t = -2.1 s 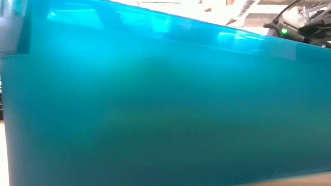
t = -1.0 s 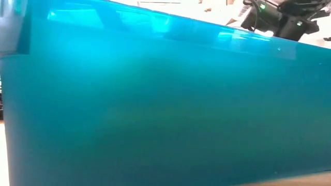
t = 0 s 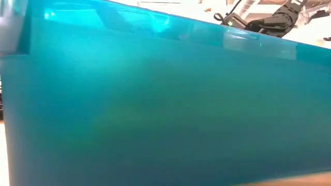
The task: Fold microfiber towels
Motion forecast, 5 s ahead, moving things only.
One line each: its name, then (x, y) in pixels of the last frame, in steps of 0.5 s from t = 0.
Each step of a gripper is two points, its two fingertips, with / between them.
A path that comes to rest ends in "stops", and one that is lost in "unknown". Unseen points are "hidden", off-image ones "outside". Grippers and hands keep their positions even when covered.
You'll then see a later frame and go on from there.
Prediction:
left gripper: (150, 90)/(160, 88) (153, 98)/(163, 96) (149, 109)/(159, 107) (147, 116)/(155, 116) (150, 108)/(153, 108) (153, 85)/(156, 85) (153, 96)/(156, 96) (153, 98)/(156, 98) (153, 98)/(156, 98) (153, 101)/(156, 101) (153, 110)/(157, 110)
right gripper: (220, 106)/(235, 108) (217, 106)/(233, 108) (208, 107)/(219, 109) (197, 116)/(204, 116) (199, 114)/(203, 114) (209, 98)/(213, 98) (215, 111)/(218, 111) (209, 113)/(212, 113) (199, 111)/(202, 111) (199, 101)/(204, 101) (203, 102)/(212, 102)

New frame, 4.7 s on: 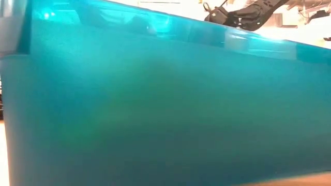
left gripper: (153, 103)/(156, 103) (153, 114)/(158, 114) (153, 115)/(161, 115) (154, 116)/(163, 116) (156, 115)/(167, 115) (161, 110)/(172, 110) (167, 103)/(177, 103) (171, 98)/(181, 98) (171, 98)/(178, 98) (169, 95)/(174, 95) (166, 87)/(170, 87)
right gripper: (202, 96)/(208, 96) (204, 106)/(215, 106) (204, 107)/(215, 107) (204, 108)/(215, 108) (204, 108)/(215, 108) (204, 109)/(215, 109) (204, 113)/(215, 113) (204, 116)/(215, 116) (207, 118)/(215, 118) (207, 118)/(212, 118) (207, 118)/(211, 118)

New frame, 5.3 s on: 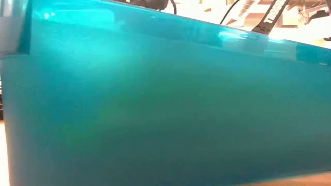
left gripper: (163, 78)/(167, 78) (160, 96)/(164, 96) (158, 114)/(161, 114) (158, 114)/(166, 114) (161, 107)/(171, 107) (161, 94)/(172, 94) (145, 96)/(155, 96) (130, 109)/(140, 109) (130, 113)/(137, 113) (134, 111)/(138, 111) (141, 100)/(145, 100)
right gripper: (207, 118)/(211, 118) (209, 118)/(214, 118) (212, 119)/(216, 119) (212, 119)/(220, 119) (221, 114)/(232, 114) (238, 114)/(249, 114) (243, 113)/(254, 113) (241, 111)/(252, 111) (237, 110)/(245, 110) (230, 108)/(234, 108) (224, 114)/(228, 114)

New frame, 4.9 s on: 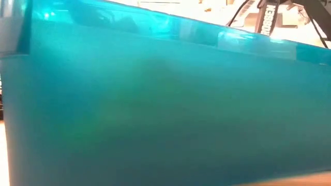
translucent teal plastic bin: (165, 101) (165, 101) (165, 101) (165, 101) (165, 101) (165, 101) (164, 95) (178, 96) (196, 100) (211, 103) (211, 103)
left gripper: (140, 103)/(143, 103) (146, 88)/(150, 88) (154, 79)/(157, 79) (168, 88)/(171, 88) (175, 95)/(180, 95) (172, 89)/(181, 89) (164, 98)/(175, 98) (162, 105)/(172, 105) (161, 110)/(170, 110) (160, 108)/(168, 108) (157, 89)/(168, 89)
right gripper: (225, 116)/(229, 116) (221, 103)/(225, 103) (226, 86)/(230, 86) (230, 83)/(234, 83) (228, 85)/(234, 85) (236, 89)/(245, 89) (246, 109)/(257, 109) (243, 115)/(254, 115) (238, 117)/(248, 117) (233, 116)/(243, 116) (228, 105)/(239, 105)

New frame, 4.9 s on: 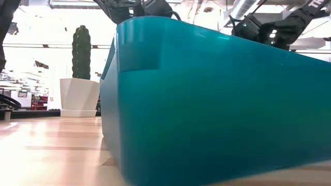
light teal microfiber towel: hidden hidden hidden hidden (203, 39) (223, 34) (256, 25) (258, 24) (251, 34) (264, 29) (261, 33)
left gripper: (158, 88)/(168, 88) (155, 93)/(165, 93) (150, 81)/(162, 79) (145, 70)/(158, 65) (131, 45)/(141, 38) (123, 35)/(132, 27) (119, 33)/(127, 25) stops
right gripper: (233, 103)/(243, 103) (209, 111)/(222, 111) (203, 108)/(212, 108) (197, 106)/(202, 106) (197, 52)/(204, 53) outside outside outside outside outside outside

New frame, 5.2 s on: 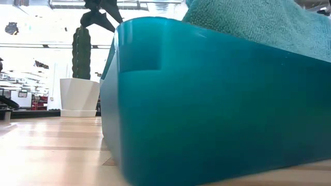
light teal microfiber towel: (256, 37) (243, 40) (228, 48) (213, 53) (201, 43) (197, 47) (198, 43) (198, 40) (195, 43) (188, 50) (186, 58)
left gripper: (117, 33)/(125, 25) (116, 34)/(124, 25) (115, 36)/(122, 27) (114, 36)/(121, 28) (114, 36)/(121, 28) (115, 38)/(121, 29) (115, 38)/(121, 29) (115, 38)/(121, 29) (115, 38)/(121, 29) (114, 38)/(121, 29) (112, 42)/(118, 32)
right gripper: outside outside (207, 34)/(214, 35) (204, 34)/(210, 36) (191, 20)/(195, 24) (192, 26)/(197, 29) (195, 25)/(199, 28) (202, 25)/(207, 29) (207, 26)/(215, 31) (207, 28)/(219, 33) (201, 21)/(211, 25)

